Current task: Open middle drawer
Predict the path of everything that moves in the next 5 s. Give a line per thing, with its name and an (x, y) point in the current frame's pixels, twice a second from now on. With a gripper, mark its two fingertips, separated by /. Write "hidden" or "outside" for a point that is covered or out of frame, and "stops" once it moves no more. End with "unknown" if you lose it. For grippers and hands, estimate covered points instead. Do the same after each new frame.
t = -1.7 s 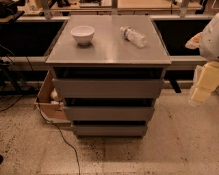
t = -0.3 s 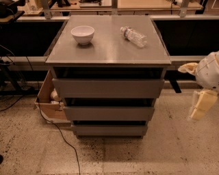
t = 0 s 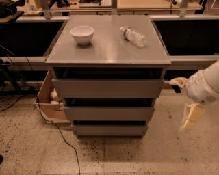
robot gripper: (170, 83)/(184, 129) (162, 95)/(176, 139) (157, 102)/(167, 144) (152, 107)/(159, 147) (147, 111)/(149, 149) (139, 107)/(139, 143) (135, 106)/(133, 140) (132, 106)/(129, 139) (131, 107)/(126, 138) (131, 105)/(123, 134) (130, 102)/(121, 131)

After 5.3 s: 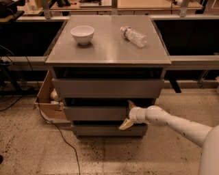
gray drawer: (109, 109) (109, 109) (109, 109) (109, 111) (109, 114) (109, 115) (109, 115) (109, 115) (109, 118) (109, 121) (109, 121)
robot gripper: (128, 100)/(120, 129) (125, 100)/(118, 128) (123, 104)/(117, 127) (122, 109)/(118, 125) (120, 115)/(118, 123) (122, 115)/(120, 129) (125, 113)/(125, 143) (123, 115)/(123, 140) (121, 122)/(121, 137) (120, 129)/(120, 136) (120, 129)/(121, 135)

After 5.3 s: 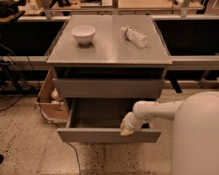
gray drawer: (109, 121) (109, 121) (109, 120) (109, 120) (109, 120) (109, 120) (109, 120) (109, 121) (109, 123) (109, 125) (109, 127)
robot gripper: (121, 129)/(121, 134) (120, 125)/(122, 135) (120, 113)/(126, 136) (121, 115)/(123, 123) (122, 117)/(123, 119) (121, 119)/(122, 120) (119, 120)/(120, 122) (119, 126)/(120, 127) (119, 131)/(120, 132) (120, 135)/(121, 137) (121, 138)/(122, 140)

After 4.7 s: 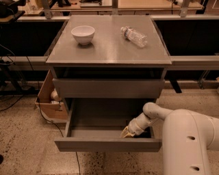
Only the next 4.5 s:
gray drawer: (109, 126) (109, 128) (109, 131) (109, 134) stops
robot gripper: (121, 137)/(122, 138) (121, 139)/(122, 141) (126, 145)/(127, 147) (135, 149)/(137, 151) (140, 151)/(141, 153) (133, 146)/(134, 149) (121, 135)/(123, 137) (118, 125)/(119, 127) (125, 118)/(126, 120) (130, 113)/(132, 115)

